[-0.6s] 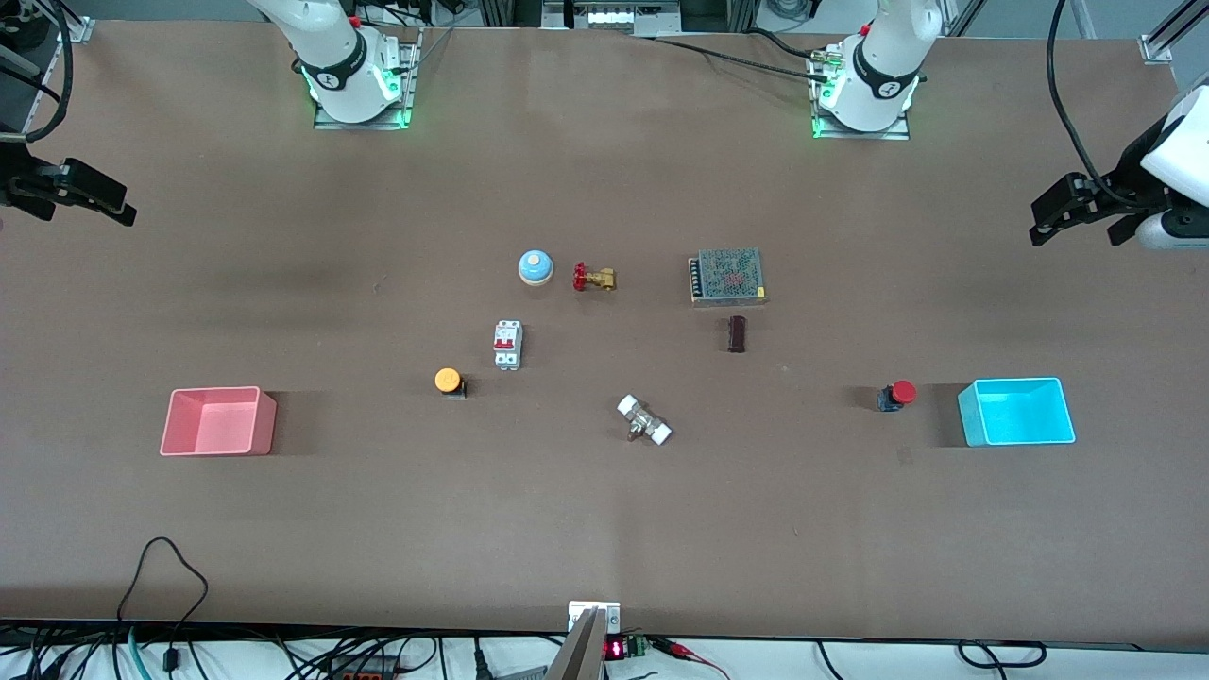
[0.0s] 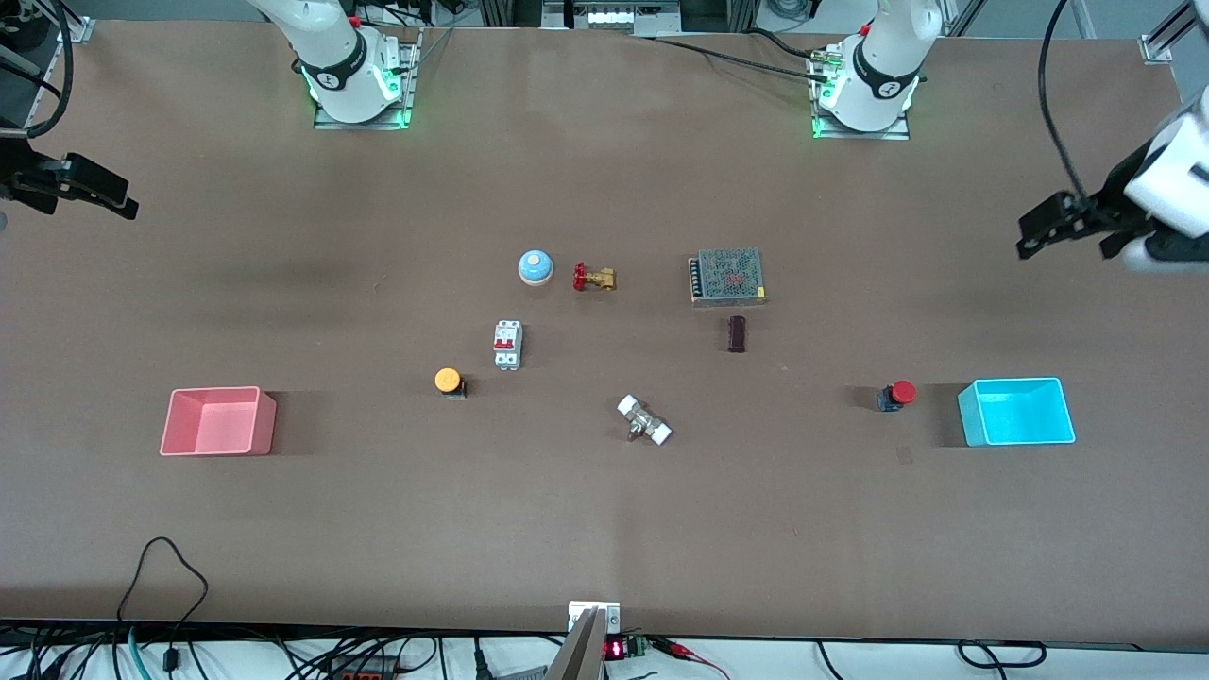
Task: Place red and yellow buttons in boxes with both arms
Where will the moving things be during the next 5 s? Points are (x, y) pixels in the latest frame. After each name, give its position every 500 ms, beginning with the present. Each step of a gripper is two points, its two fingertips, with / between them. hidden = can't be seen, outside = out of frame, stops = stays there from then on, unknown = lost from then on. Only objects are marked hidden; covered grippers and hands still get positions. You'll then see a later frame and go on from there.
yellow button: (450, 382) (450, 382) (450, 382) (450, 382) (450, 382) (450, 382) (450, 382) (450, 382) (431, 391) (369, 402) (237, 401)
red button: (897, 395) (897, 395) (897, 395) (897, 395) (897, 395) (903, 400) (949, 408) (1013, 406) (1027, 404) (1013, 406) (1008, 408)
robot's left gripper: (1020, 254)/(1096, 254) (943, 346)/(1005, 345) (901, 382)/(954, 379) (877, 393)/(926, 389) (879, 391)/(911, 389) (886, 394)/(908, 392) (930, 409)/(953, 407) (1005, 406)/(1029, 406) (1021, 398)/(1044, 399) (999, 404)/(1021, 405) (995, 416)/(1040, 419)
robot's right gripper: (57, 209)/(131, 214) (81, 235)/(153, 239) (239, 321)/(302, 316) (335, 363)/(393, 356) (409, 390)/(463, 387) (422, 392)/(474, 388) (421, 387)/(471, 384) (424, 387)/(467, 385) (435, 389)/(458, 388) (352, 411)/(376, 413) (217, 400)/(243, 403)

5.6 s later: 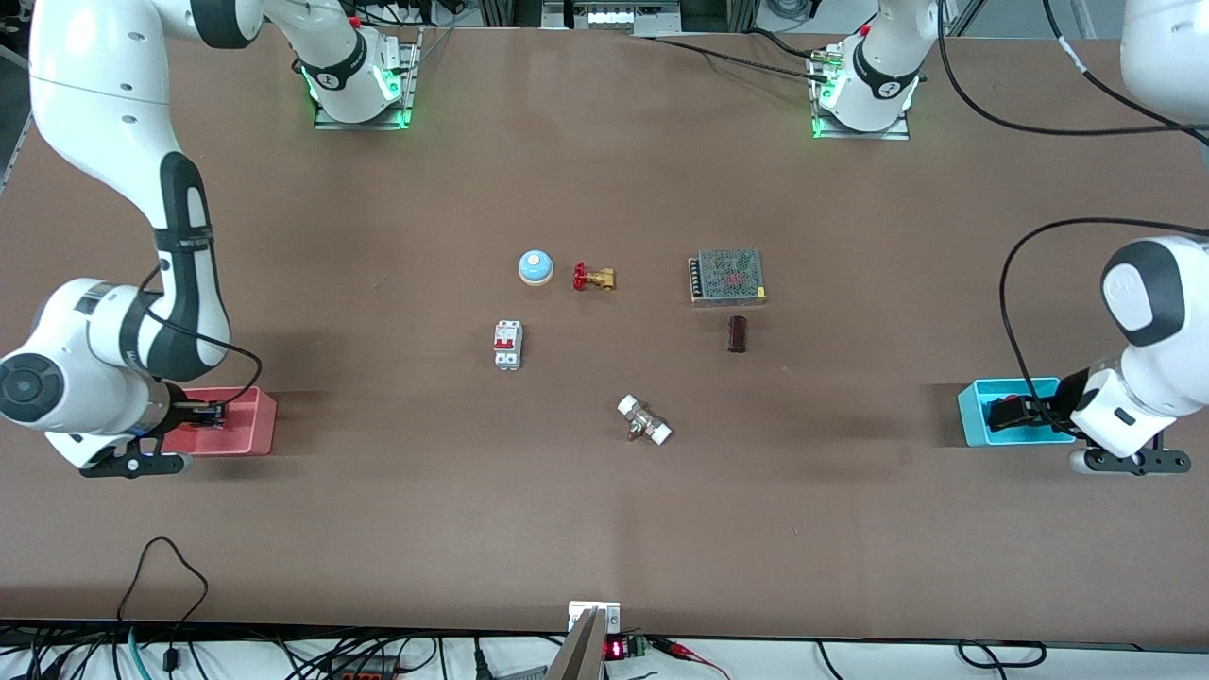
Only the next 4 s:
yellow button: (204, 414) (223, 419) stops
robot's left gripper: (991, 425)/(1048, 426) (944, 399)/(1003, 397) (985, 332)/(1052, 332) (1001, 301)/(1072, 303) (1009, 293)/(1081, 295) (1019, 286)/(1092, 288) (1040, 264)/(1116, 266) stops
robot's right gripper: (191, 417)/(217, 417) (209, 422)/(233, 421) (208, 421)/(244, 421) (178, 423)/(233, 424) (118, 401)/(182, 403) (97, 309)/(165, 312) (50, 271)/(121, 276) (46, 257)/(122, 261) (54, 231)/(130, 233)

